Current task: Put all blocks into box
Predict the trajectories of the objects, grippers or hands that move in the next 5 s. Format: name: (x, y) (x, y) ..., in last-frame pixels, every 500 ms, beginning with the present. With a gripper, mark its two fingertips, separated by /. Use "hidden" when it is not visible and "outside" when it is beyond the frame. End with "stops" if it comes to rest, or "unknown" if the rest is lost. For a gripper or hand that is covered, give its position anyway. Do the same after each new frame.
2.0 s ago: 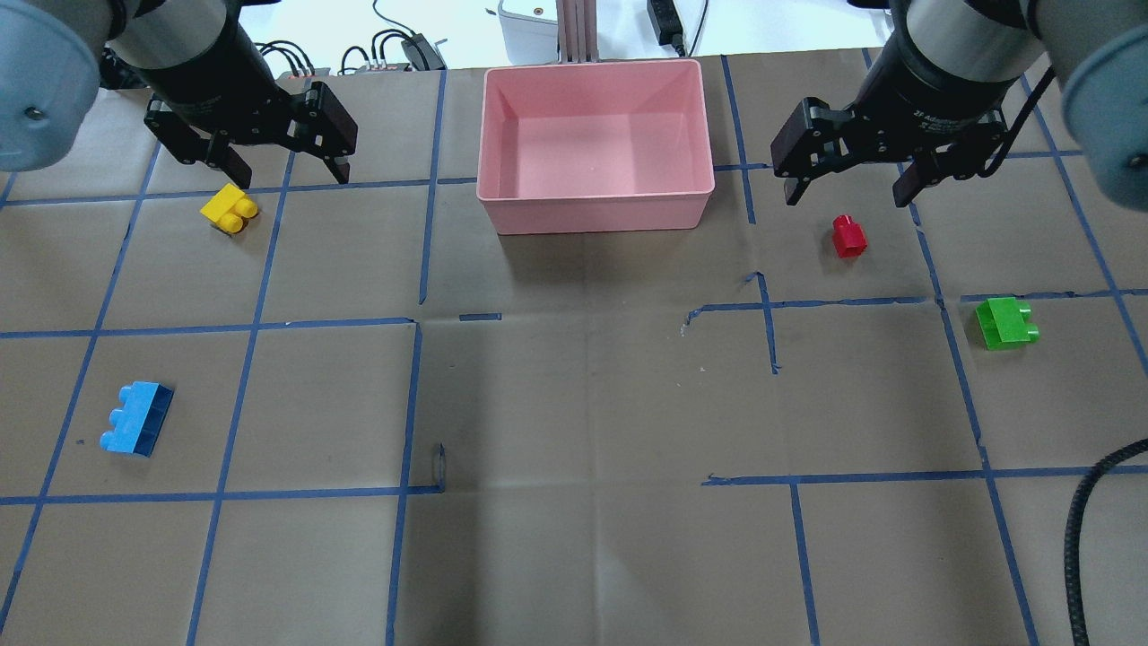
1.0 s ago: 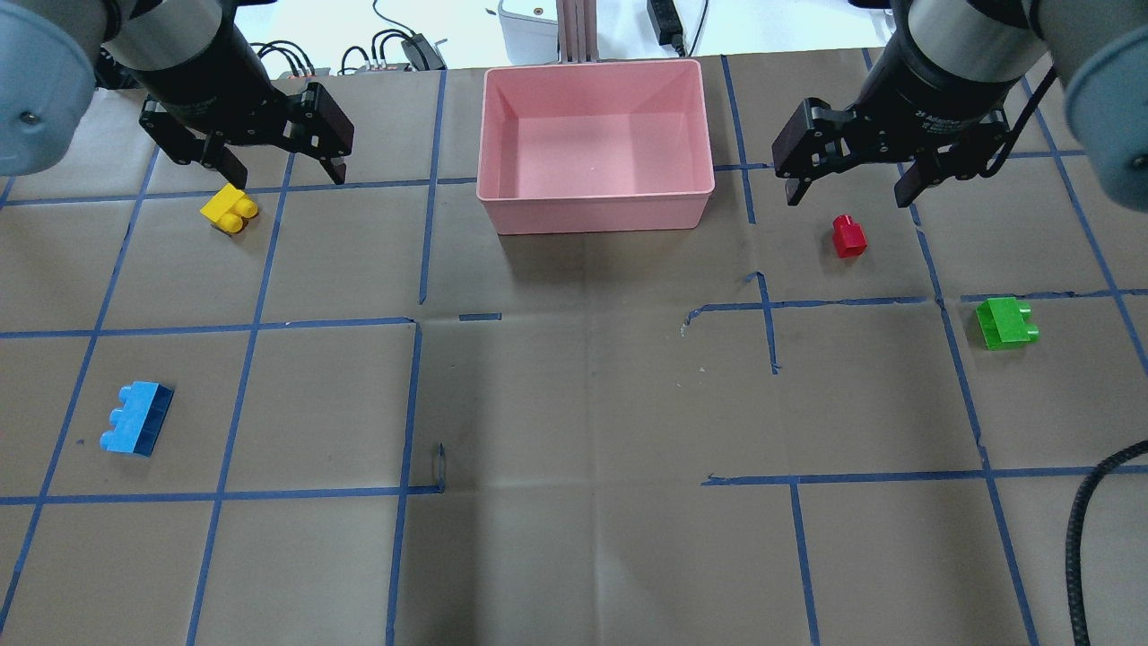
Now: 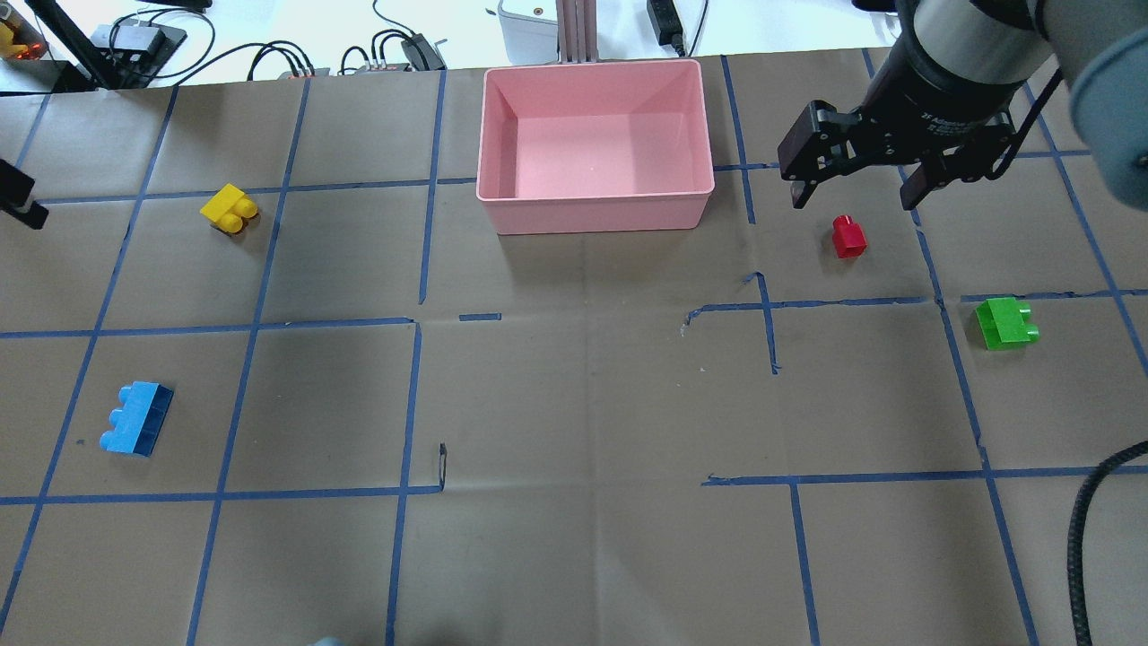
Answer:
blue block: (136, 418) (136, 418) (136, 418) (136, 418) (136, 418) (136, 418) (138, 420) (140, 422) (140, 422) (151, 341) (164, 249)
robot's left gripper: outside/(49, 223) outside/(12, 275) (21, 307)/(83, 311) (93, 355)/(149, 359) (111, 371)/(165, 376) (117, 391)/(169, 396) (129, 401)/(179, 407) (134, 404)/(178, 409) (139, 405)/(173, 409) (104, 387)/(141, 391) (59, 284)/(101, 286)
robot's right gripper: (799, 200)/(899, 202) (901, 185)/(1000, 176) (1016, 188)/(1116, 182) (1031, 240)/(1124, 241) (1024, 306)/(1105, 310) (1012, 325)/(1086, 322) (998, 329)/(1066, 326) (996, 323)/(1063, 321) (987, 329)/(1052, 327) stops

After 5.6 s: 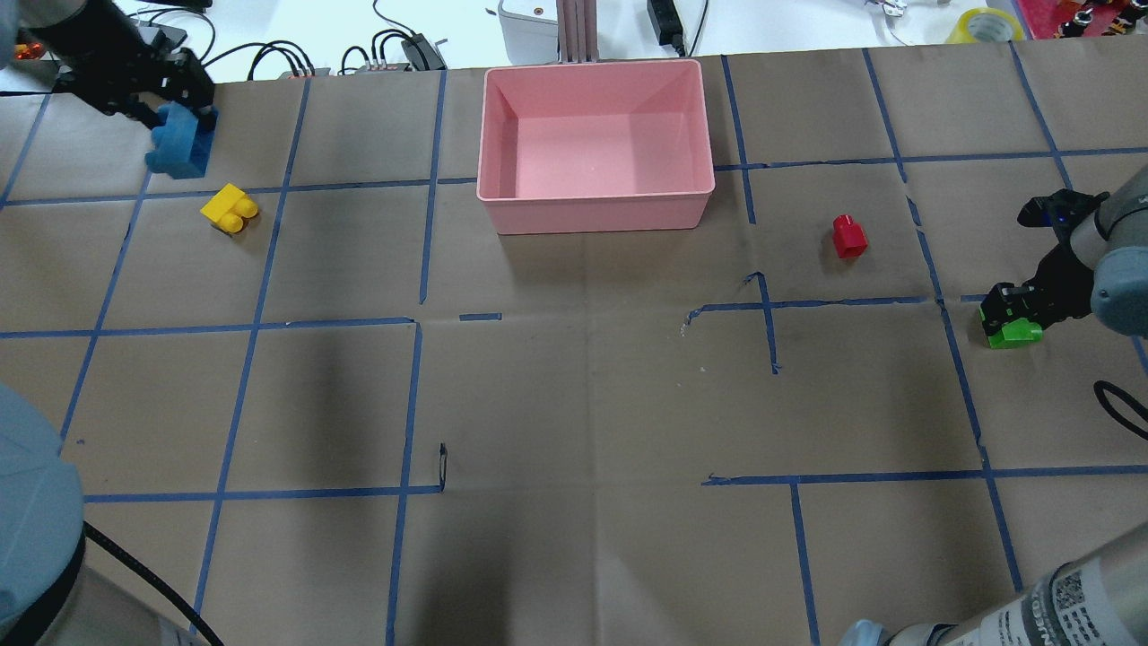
blue block: (179, 142) (370, 80) (508, 92) (541, 135) (541, 160) (538, 161) (538, 161) (538, 161) (538, 161) (534, 164) (530, 166)
green block: (1012, 323) (1031, 301) (1057, 245) (1036, 189) (945, 160) (806, 130) (691, 103) (610, 83) (599, 95) (591, 128) (581, 163)
robot's left gripper: (166, 131)/(213, 126) (361, 67)/(407, 55) (490, 87)/(530, 74) (518, 115)/(558, 103) (501, 88)/(560, 71) (376, 37)/(445, 19) (221, 50)/(291, 41) (107, 83)/(167, 93) (110, 110)/(153, 137) (159, 145)/(196, 170) (201, 170)/(235, 192)
robot's right gripper: (988, 331)/(1030, 329) (1004, 314)/(1048, 312) (1032, 255)/(1080, 251) (1012, 199)/(1061, 195) (922, 169)/(970, 169) (787, 139)/(833, 138) (628, 98)/(671, 99) (580, 88)/(620, 88) (577, 93)/(619, 92) (571, 92)/(631, 91) (601, 94)/(665, 88)

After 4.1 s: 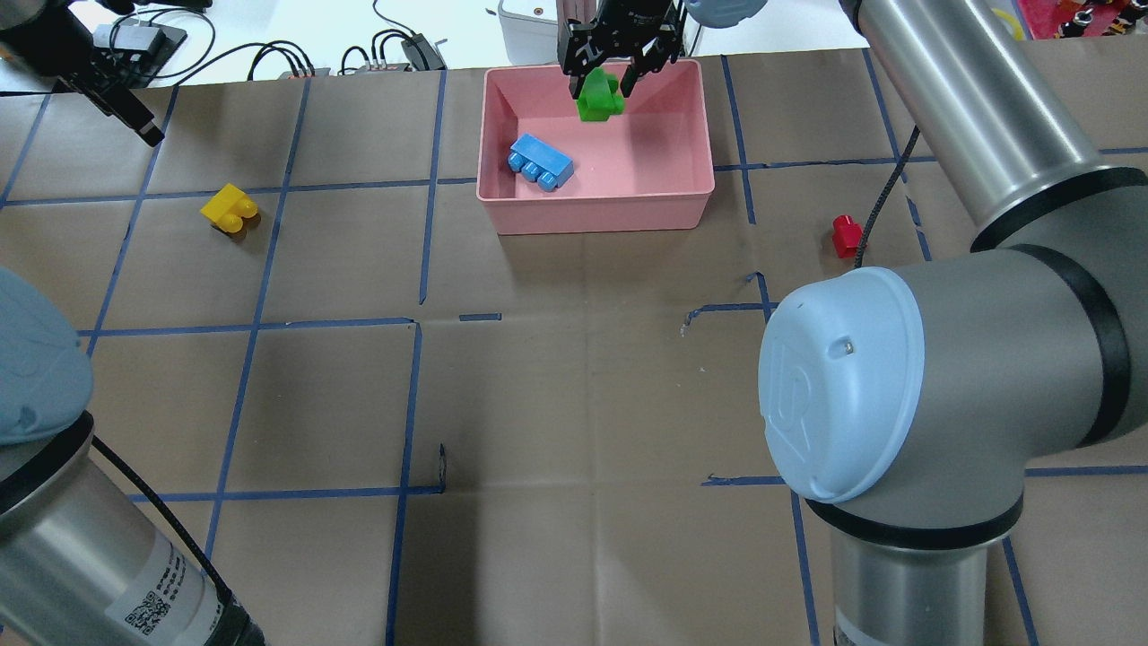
green block: (599, 97) (589, 132) (580, 168) stops
yellow block: (230, 208) (230, 208) (230, 208) (230, 208) (230, 208) (228, 207) (225, 204) (207, 176) (243, 104) (343, 77) (451, 91)
red block: (848, 235) (848, 235) (848, 235) (848, 235) (848, 235) (848, 235) (848, 235) (849, 236) (852, 232) (849, 206) (841, 166)
robot's left gripper: (115, 115)/(157, 142) (164, 149)/(201, 173) (205, 173)/(239, 195) (224, 198)/(258, 220) (225, 206)/(257, 226) (225, 203)/(254, 222) (226, 202)/(248, 217) (205, 172)/(230, 187) (220, 99)/(254, 102) (366, 62)/(406, 52) (495, 84)/(533, 68)
robot's right gripper: (576, 94)/(620, 93) (572, 91)/(633, 90) (609, 95)/(673, 87) (674, 101)/(739, 82) (759, 113)/(826, 98) (813, 187)/(877, 176) (824, 231)/(884, 224) (822, 244)/(876, 241) (830, 246)/(862, 245) (853, 199)/(877, 198) (852, 143)/(878, 140)

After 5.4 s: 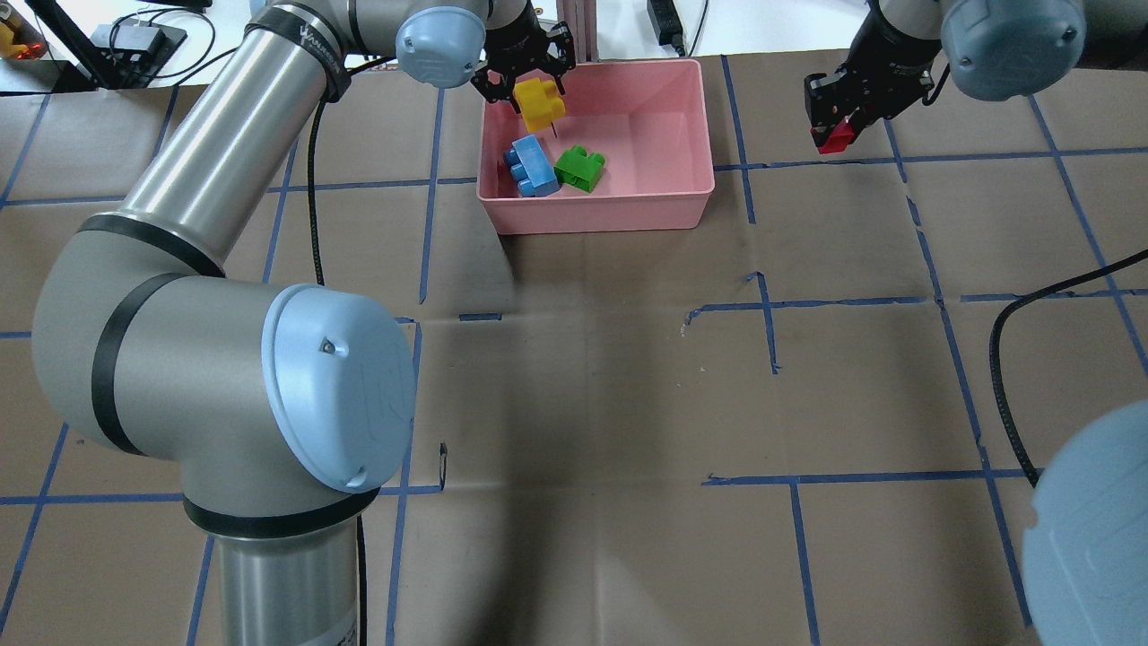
yellow block: (540, 102) (543, 122) (545, 136) stops
red block: (834, 133) (762, 122) (681, 110) (624, 112) (592, 125) (580, 116) stops
robot's left gripper: (518, 103)/(556, 86) (484, 83)/(543, 57) (364, 53)/(431, 29) (265, 83)/(343, 60) (250, 158)/(336, 134) (268, 162)/(359, 150) (264, 158)/(354, 146) (251, 156)/(342, 146) stops
robot's right gripper: (819, 140)/(844, 138) (768, 116)/(794, 115) (663, 117)/(687, 119) (592, 93)/(614, 94) (574, 74)/(619, 75) (596, 64)/(658, 60) (679, 98)/(753, 87) (728, 167)/(818, 156) (742, 213)/(836, 201) (741, 232)/(834, 221) (747, 245)/(838, 236)

